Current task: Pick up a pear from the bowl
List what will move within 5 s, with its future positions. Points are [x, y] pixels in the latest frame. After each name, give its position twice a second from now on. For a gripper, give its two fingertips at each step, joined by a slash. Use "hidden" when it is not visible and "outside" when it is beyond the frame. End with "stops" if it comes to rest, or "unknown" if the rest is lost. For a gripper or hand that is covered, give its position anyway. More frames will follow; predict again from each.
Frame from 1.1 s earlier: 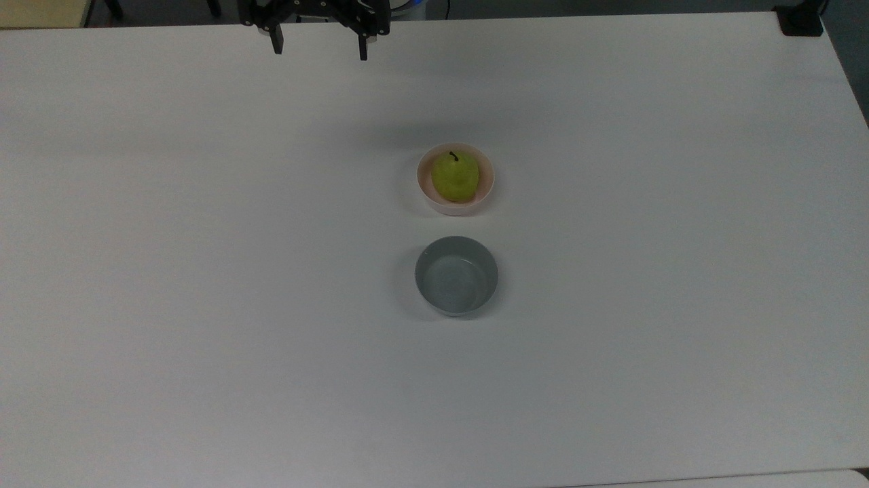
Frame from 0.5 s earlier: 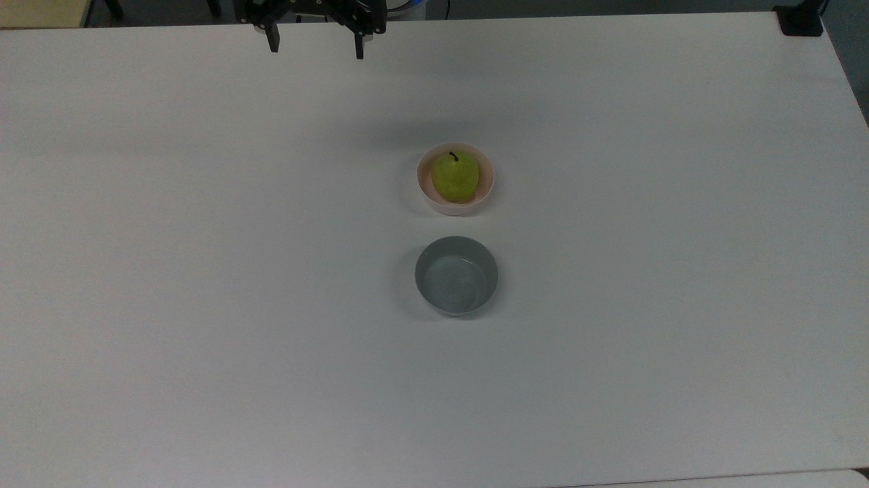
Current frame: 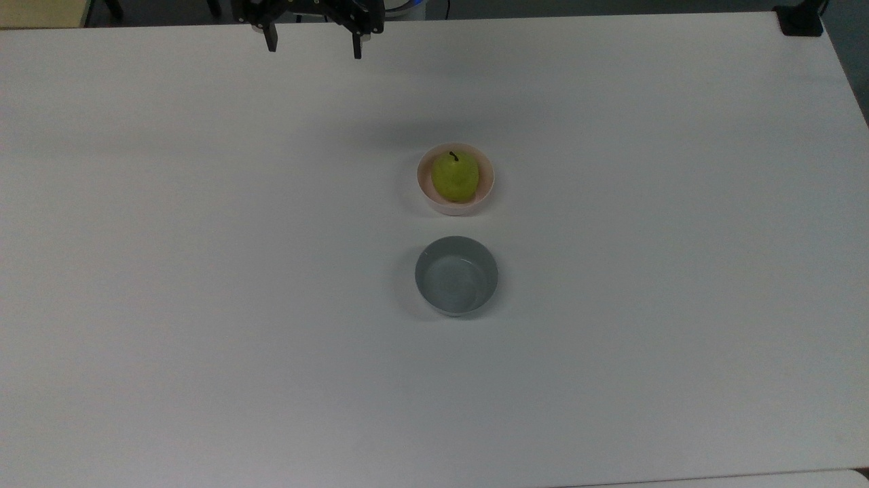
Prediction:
green pear: [455, 176] [455, 176] [455, 176] [455, 176] [455, 176] [455, 176] [455, 176] [455, 177] [455, 178] [456, 177] [437, 157]
gripper: [277, 45]/[354, 52] [282, 46]/[358, 52] [368, 51]/[443, 46] [416, 59]/[485, 50] [423, 103]/[484, 89] [426, 141]/[482, 126] [430, 168]/[484, 152] [429, 179]/[479, 163] [430, 183]/[475, 169] [432, 183]/[473, 171] [429, 158]/[472, 145]

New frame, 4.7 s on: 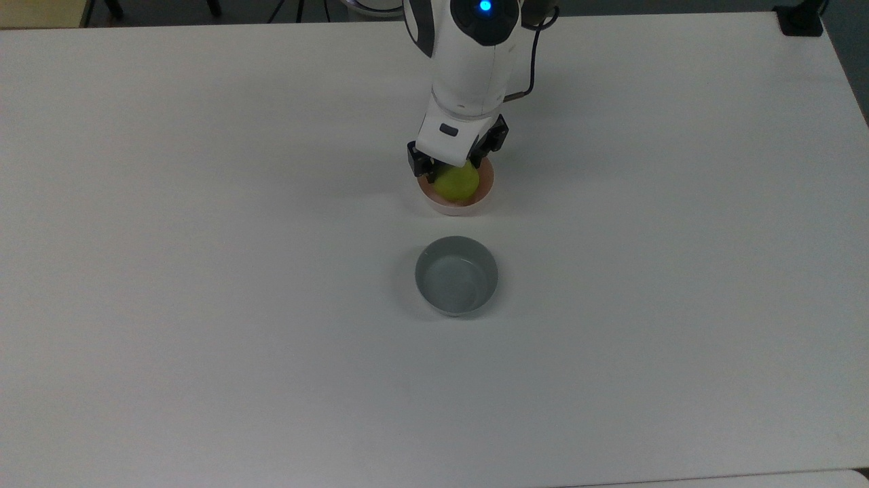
green pear: [456, 176] [425, 145] [378, 121] [272, 143] [259, 186] [253, 204] stops
gripper: [432, 181]/[473, 168] [426, 135]/[471, 123] [350, 119]/[400, 110] [239, 145]/[292, 140] [232, 187]/[282, 182] [226, 203]/[273, 200] [227, 203]/[273, 200] [220, 202]/[277, 197] [213, 163]/[279, 159] [265, 107]/[336, 106] [290, 59]/[363, 64]

